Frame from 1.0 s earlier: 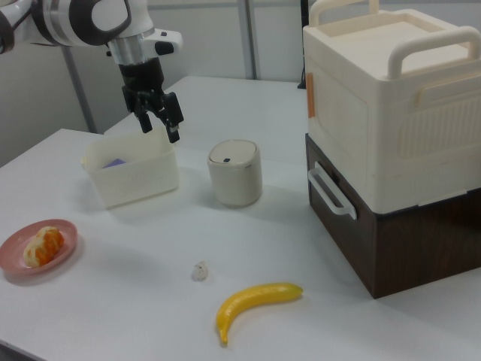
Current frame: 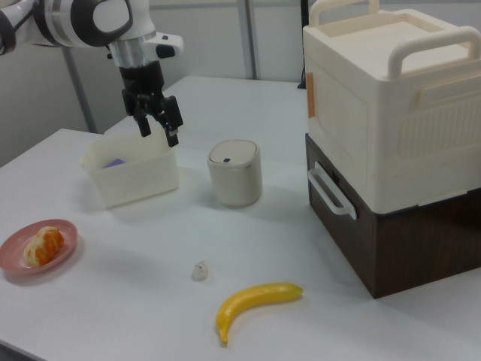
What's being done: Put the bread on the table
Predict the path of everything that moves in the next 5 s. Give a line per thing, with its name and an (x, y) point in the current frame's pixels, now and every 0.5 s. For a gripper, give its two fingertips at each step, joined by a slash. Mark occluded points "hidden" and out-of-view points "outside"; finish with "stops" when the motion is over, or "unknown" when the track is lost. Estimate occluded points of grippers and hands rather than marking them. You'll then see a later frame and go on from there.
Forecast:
bread with orange topping: (44, 247) (44, 247) (44, 247) (44, 247) (45, 247) (50, 248) (58, 235) (67, 211) (73, 230) (78, 249) (106, 250)
gripper: (175, 146)/(150, 137) (148, 184)/(120, 187) (97, 204)/(66, 212) (35, 210)/(6, 213) (50, 234)/(23, 239) (66, 241)/(42, 246) (62, 242)/(57, 243) (77, 209)/(74, 209) (112, 241)/(109, 242) (89, 250)/(86, 251) (97, 249)/(95, 250)

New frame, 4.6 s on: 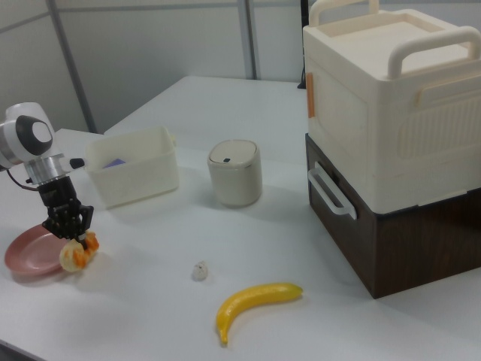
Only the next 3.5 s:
bread with orange topping: (79, 251) (110, 249) (141, 247) (152, 246) stops
gripper: (86, 250)/(83, 251) (105, 249)/(102, 250) (139, 238)/(124, 242) (177, 179)/(149, 182) (169, 149)/(141, 145) (172, 141)/(149, 132) (173, 141)/(151, 132) (166, 146)/(142, 136)

